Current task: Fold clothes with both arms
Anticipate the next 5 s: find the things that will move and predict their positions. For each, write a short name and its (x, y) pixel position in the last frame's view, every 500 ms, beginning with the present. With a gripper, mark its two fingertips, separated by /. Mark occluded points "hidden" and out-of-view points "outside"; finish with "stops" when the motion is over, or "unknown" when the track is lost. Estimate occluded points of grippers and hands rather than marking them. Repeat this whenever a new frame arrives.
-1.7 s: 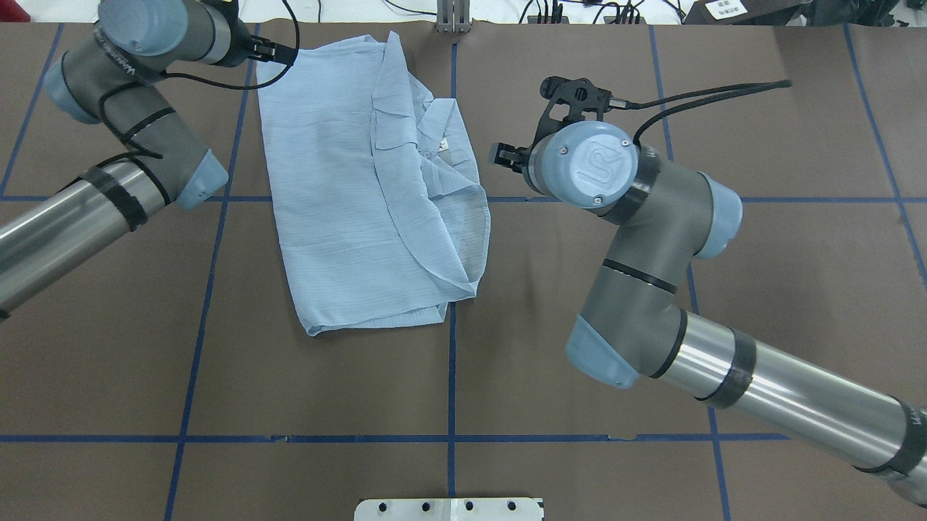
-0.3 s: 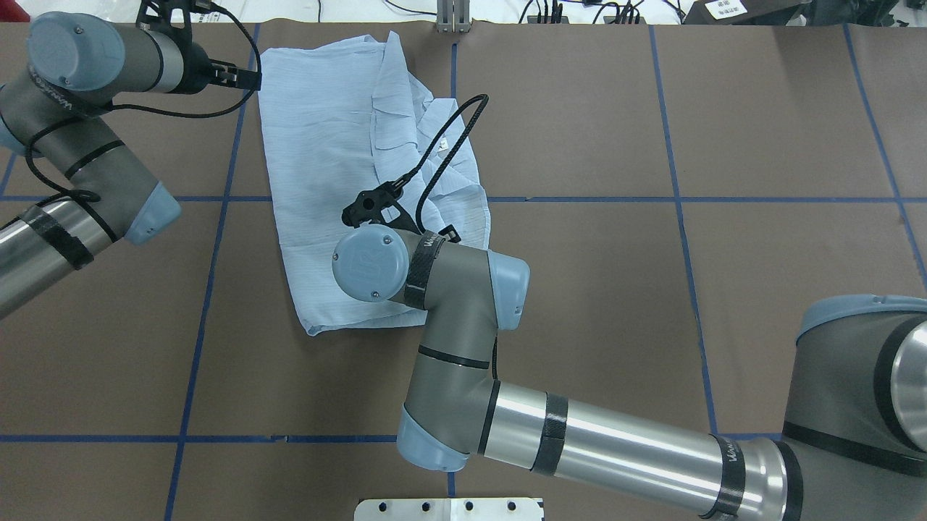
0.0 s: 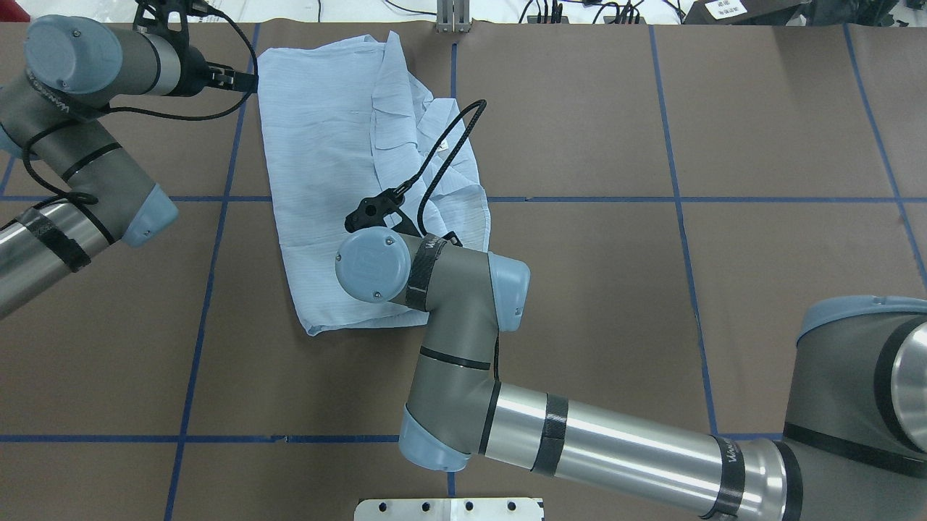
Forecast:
robot's left gripper: (206, 70)/(255, 83) (205, 71)/(254, 84) (208, 72)/(256, 85) (208, 75)/(257, 88) (204, 79)/(253, 92) (207, 106)/(255, 115) (248, 219)/(301, 216) (291, 311)/(340, 300) (298, 331)/(345, 320) (299, 329)/(341, 319) (318, 320)/(331, 317)
robot's right gripper: (416, 273)/(440, 257) (428, 268)/(431, 266) (441, 249)/(441, 249) (507, 243)/(507, 243) (513, 251)/(517, 249) (464, 231)/(511, 231) (451, 210)/(506, 225) (459, 200)/(513, 216) stops

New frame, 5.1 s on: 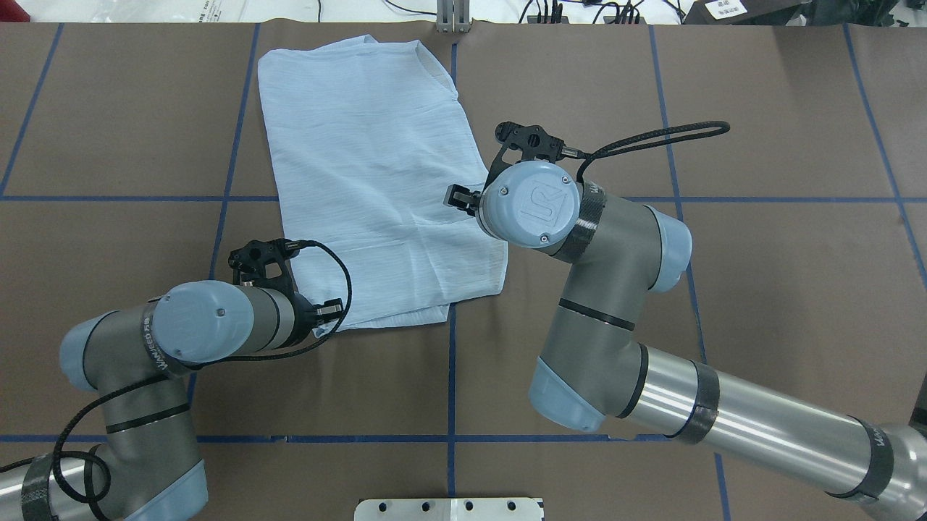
robot's right gripper: (463, 206)/(515, 224) (447, 236)/(487, 265) (425, 277)/(453, 305) (422, 291)/(447, 318) (423, 296)/(448, 323) (423, 297)/(445, 321) (431, 301)/(431, 302) (429, 294)/(434, 300) (425, 283)/(440, 301) stops

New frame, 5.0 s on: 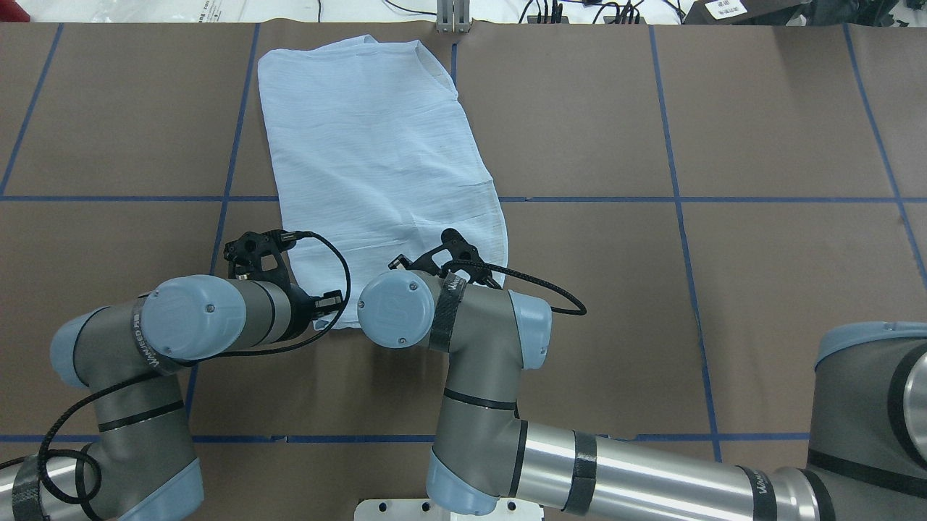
light blue shirt: (377, 187) (379, 186) (387, 206) (400, 243) (413, 281) (412, 276) (409, 268) (407, 255) (403, 244) (399, 231) (398, 227)
robot's left gripper: (326, 308)/(326, 308) (328, 308)/(328, 308) (339, 310)/(340, 310) (345, 326)/(345, 326) (344, 382)/(345, 382) (342, 352)/(343, 352) (312, 269)/(313, 269) (308, 209)/(309, 209) (307, 178)/(307, 178) (296, 165)/(296, 165) (283, 155)/(303, 155)
robot's right gripper: (424, 284)/(438, 300) (429, 291)/(430, 292) (433, 287)/(434, 287) (473, 309)/(473, 309) (495, 353)/(495, 353) (470, 307)/(471, 307) (438, 223)/(439, 223) (415, 170)/(415, 170) (404, 143)/(405, 144) (403, 138)/(403, 138) (392, 127)/(405, 134)

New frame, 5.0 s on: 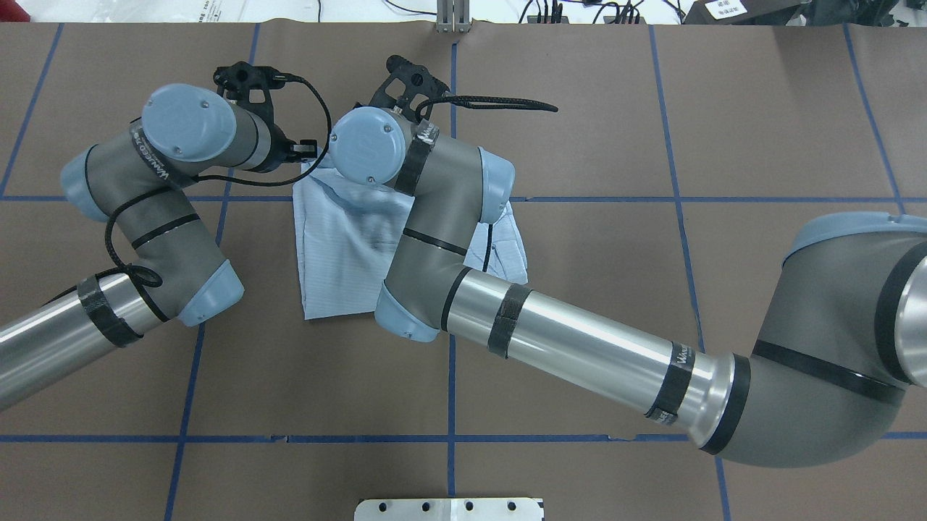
robot's left gripper: (286, 157)/(301, 158) (265, 149)/(316, 153) (280, 169)/(330, 175) (296, 185)/(345, 192) (298, 172)/(344, 178) (314, 164)/(329, 166) (316, 163)/(316, 163) (301, 154)/(302, 154) (265, 135)/(301, 142) (173, 126)/(223, 146) (4, 116)/(55, 151)
robot's right gripper: (396, 130)/(403, 135) (372, 110)/(419, 134) (397, 107)/(448, 127) (432, 112)/(483, 126) (436, 112)/(487, 126) (435, 112)/(486, 126) (435, 113)/(486, 127) (434, 114)/(485, 128) (441, 113)/(492, 127) (514, 106)/(568, 113) (697, 107)/(755, 99)

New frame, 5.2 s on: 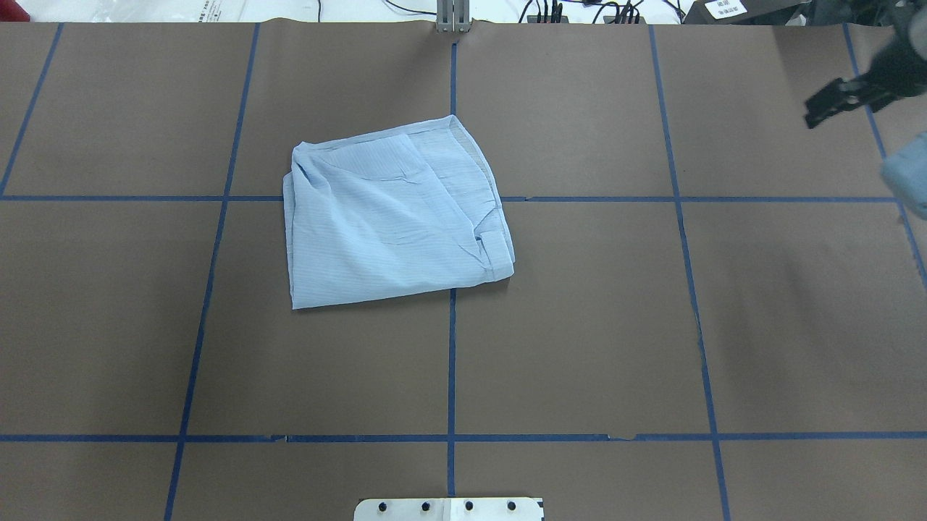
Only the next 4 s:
robot's right gripper: (798, 124)/(857, 109) outside outside outside stops

